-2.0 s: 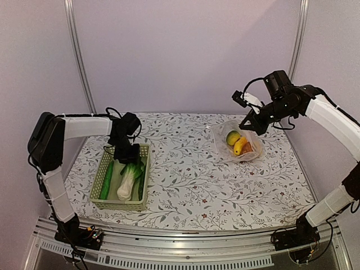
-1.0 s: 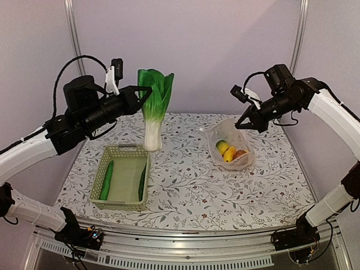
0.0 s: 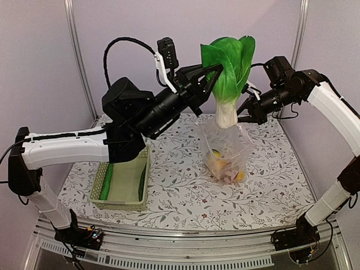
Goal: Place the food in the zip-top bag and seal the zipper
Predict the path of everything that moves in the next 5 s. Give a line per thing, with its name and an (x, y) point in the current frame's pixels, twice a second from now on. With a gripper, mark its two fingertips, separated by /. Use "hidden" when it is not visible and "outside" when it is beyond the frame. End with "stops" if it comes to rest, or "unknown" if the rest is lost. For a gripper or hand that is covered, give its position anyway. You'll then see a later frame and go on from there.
bok choy: (228, 78) (231, 121) (226, 149) (223, 142) (221, 144) (217, 142) (218, 144) (208, 128) (209, 126) (208, 130) (219, 131)
clear zip-top bag: (226, 150) (227, 152) (228, 149) (225, 142) (222, 145) (221, 142) (222, 140) (202, 131) (205, 125) (204, 126) (215, 126)
green-yellow mango: (214, 157) (214, 161) hidden hidden hidden hidden hidden (168, 140) (184, 132) (182, 130) (195, 130)
elongated yellow fruit: (218, 165) (217, 167) hidden hidden hidden hidden hidden (172, 148) (186, 143) (186, 140) (199, 138)
brown potato: (228, 175) (228, 177) (232, 174) (227, 166) (224, 168) (223, 164) (227, 159) (195, 157) (199, 151) (197, 149) hidden
round yellow-orange fruit: (238, 175) (236, 178) (241, 175) (236, 167) (234, 168) (235, 161) (237, 157) (198, 163) (205, 155) (203, 153) hidden
robot's left gripper: (219, 65)/(221, 66) (225, 110)/(227, 111) (203, 90)/(223, 106) (200, 112)/(207, 113) (204, 143)/(211, 143) (205, 145)/(213, 143) (203, 147)/(203, 147) (201, 102)/(201, 102) (201, 110)/(201, 110) (198, 115)/(198, 115) (198, 97)/(203, 94)
robot's right gripper: (233, 120)/(233, 120) (234, 119)/(234, 119) (237, 116)/(237, 116) (233, 109)/(233, 109) (227, 111)/(227, 111) (220, 113)/(220, 113) (221, 114)/(221, 114) (228, 97)/(228, 97) (227, 98)/(227, 98) (217, 113)/(217, 113) (224, 99)/(224, 99)

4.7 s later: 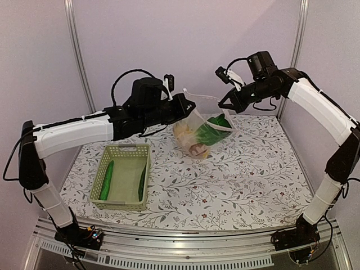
bok choy: (208, 132) (226, 131) (237, 131) (232, 137) (232, 139) (232, 139) (232, 139) (232, 141) (232, 142) stops
dark green cucumber: (142, 182) (142, 182) (143, 182) (145, 182) (147, 183) (147, 182) (148, 183) (148, 183) (149, 183) (150, 183) (152, 162)
light green cucumber: (107, 181) (107, 181) (108, 180) (111, 179) (116, 179) (116, 179) (116, 179) (116, 179) (116, 181) stops
clear zip-top bag: (204, 126) (222, 125) (233, 127) (226, 134) (227, 135) (227, 135) (227, 135) (227, 136) stops
pale green plastic basket: (122, 177) (122, 177) (123, 177) (126, 177) (128, 178) (128, 178) (128, 178) (128, 178) stops
green-yellow mango: (181, 129) (204, 131) (219, 134) (211, 142) stops
elongated yellow fruit: (186, 139) (208, 138) (223, 140) (214, 150) stops
brown potato: (197, 149) hidden hidden (231, 158) (231, 158) (231, 158) (231, 158) (231, 158) hidden hidden hidden
round yellow-orange fruit: (202, 152) hidden hidden (239, 154) stops
robot's left gripper: (194, 105)/(194, 105) (195, 107)/(203, 104) (137, 139)/(146, 137) (140, 165)/(148, 164) (146, 166)/(153, 165) (149, 168)/(150, 168) (140, 145)/(140, 145) (141, 164)/(149, 163) (148, 173)/(154, 172) (149, 175)/(155, 174) (145, 152)/(149, 151)
robot's right gripper: (220, 106)/(220, 106) (228, 97)/(228, 97) (242, 97)/(242, 97) (239, 100)/(239, 100) (239, 103)/(239, 103) (238, 103)/(238, 103) (238, 104)/(238, 104) (237, 107)/(237, 107) (237, 108)/(237, 108) stops

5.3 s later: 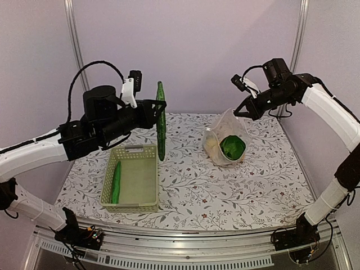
bok choy: (231, 148) (230, 154) (231, 156) stops
dark green cucumber: (161, 121) (224, 98) (229, 115) (227, 132) (218, 147) (214, 154) stops
light green cucumber: (116, 183) (116, 183) (116, 183) (116, 183) (116, 183) (116, 183) (116, 183) (116, 183) (120, 184) (125, 185) (132, 185)
clear zip-top bag: (226, 140) (226, 143) (224, 148) stops
green-yellow mango: (211, 143) (212, 144) (208, 152) (206, 156) stops
elongated yellow fruit: (215, 150) (219, 146) (215, 155) (213, 161) (211, 164) stops
robot's left gripper: (161, 105)/(165, 105) (228, 85)/(233, 89) (249, 99)/(252, 104) (226, 108)/(239, 127) (200, 85)/(217, 101) (127, 134)/(141, 132) (117, 160)/(133, 161) (115, 165)/(130, 165) (122, 170)/(135, 169) (131, 167)/(136, 167) (133, 166)/(138, 166)

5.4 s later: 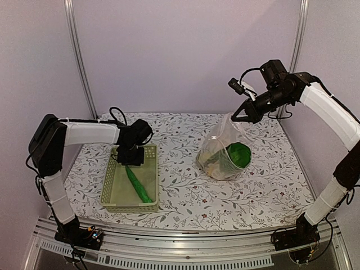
light green cucumber: (138, 185) (138, 185) (137, 185) (140, 178) (182, 149) (226, 121) (245, 125) (226, 149) (222, 154) stops
robot's left gripper: (130, 164)/(137, 164) (121, 169)/(128, 168) (125, 169)/(130, 168) (134, 160)/(135, 159) (183, 109)/(185, 109) (238, 85)/(239, 86) (267, 97)/(268, 100) (237, 116)/(244, 135) (218, 96)/(231, 121) (197, 136)/(205, 150) (204, 144)/(210, 155)

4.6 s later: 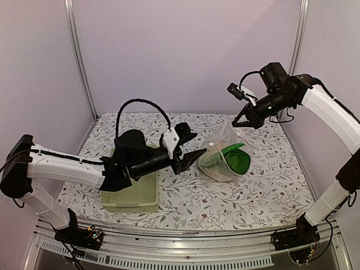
bok choy: (233, 161) (233, 161) (232, 157) (226, 161) (225, 162) (225, 161) (225, 161) (226, 160) (225, 161) (224, 164) (222, 166)
dark green cucumber: (215, 159) (215, 159) (210, 156) (198, 166) (198, 166) (197, 172) (198, 172) (198, 173) (196, 177) stops
light green cucumber: (223, 154) (223, 154) (218, 149) (205, 157) (203, 158) (201, 163) (202, 162) (202, 163) (200, 167) (199, 168) (198, 169)
clear zip-top bag: (224, 154) (224, 154) (226, 148) (218, 152) (216, 155) (212, 156) (212, 156) (213, 159) (210, 162) (210, 164) (209, 166)
green-yellow mango: (205, 158) (205, 158) (197, 159) (183, 171) (184, 171) (182, 178) (182, 178) (182, 180) (180, 186) stops
elongated yellow fruit: (211, 166) (211, 166) (203, 167) (192, 180) (192, 179) (195, 185) (195, 185) (195, 187) (196, 192) (194, 192) (193, 192)
brown potato: hidden hidden (221, 175) (214, 182) (214, 182) (220, 181) (220, 182) (220, 183) (220, 185) (218, 187) (217, 188)
robot's left gripper: (197, 136)/(205, 150) (207, 144)/(212, 153) (213, 133)/(213, 133) (210, 129)/(210, 129) (208, 129)/(208, 129) (208, 132)/(211, 134) (207, 127)/(207, 127) (207, 130)/(207, 130) (208, 134)/(208, 134) (208, 135)/(208, 135) (204, 138)/(204, 138)
robot's right gripper: (233, 125)/(233, 125) (233, 126)/(233, 126) (237, 120)/(240, 115) (237, 122)/(238, 116) (222, 140)/(223, 134) (220, 135)/(220, 135) (220, 136)/(220, 136) (221, 122)/(221, 116) (212, 129)/(211, 118) (209, 134)/(207, 129) (207, 134)/(207, 133)

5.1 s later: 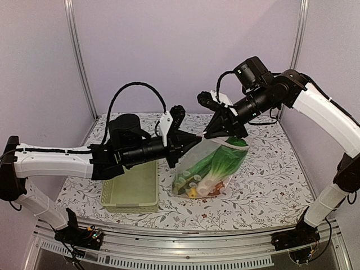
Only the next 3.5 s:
bok choy: (222, 166) (217, 165) (219, 161) (218, 162) (219, 159) (223, 133) (222, 165) (222, 175)
dark green cucumber: (194, 178) (190, 178) (192, 174) (191, 175) (192, 173) (201, 143) (214, 155) (216, 160)
light green cucumber: (198, 169) (194, 168) (196, 164) (195, 165) (195, 162) (204, 134) (211, 152) (213, 157)
clear zip-top bag: (209, 166) (204, 164) (206, 161) (205, 161) (207, 158) (214, 132) (215, 158) (215, 166)
green-yellow mango: (179, 187) (177, 187) (180, 184) (180, 184) (180, 183) (190, 151) (199, 137) (202, 135)
elongated yellow fruit: (192, 192) (190, 193) (193, 190) (191, 190) (192, 188) (199, 156) (210, 141) (214, 141)
brown potato: (217, 188) (213, 186) (215, 183) (214, 183) (215, 181) (220, 152) (222, 153) (223, 156)
robot's left gripper: (201, 139)/(201, 139) (186, 135)/(186, 135) (182, 137)/(182, 137) (178, 135)/(178, 135) (179, 132)/(179, 132) (190, 102)/(190, 102) (181, 143)/(185, 151) (145, 106)/(162, 112)
robot's right gripper: (207, 135)/(206, 134) (218, 132)/(218, 131) (238, 133)/(238, 132) (247, 135)/(247, 134) (251, 135)/(251, 134) (252, 104)/(253, 103) (255, 166)/(255, 158) (255, 123)/(265, 112)

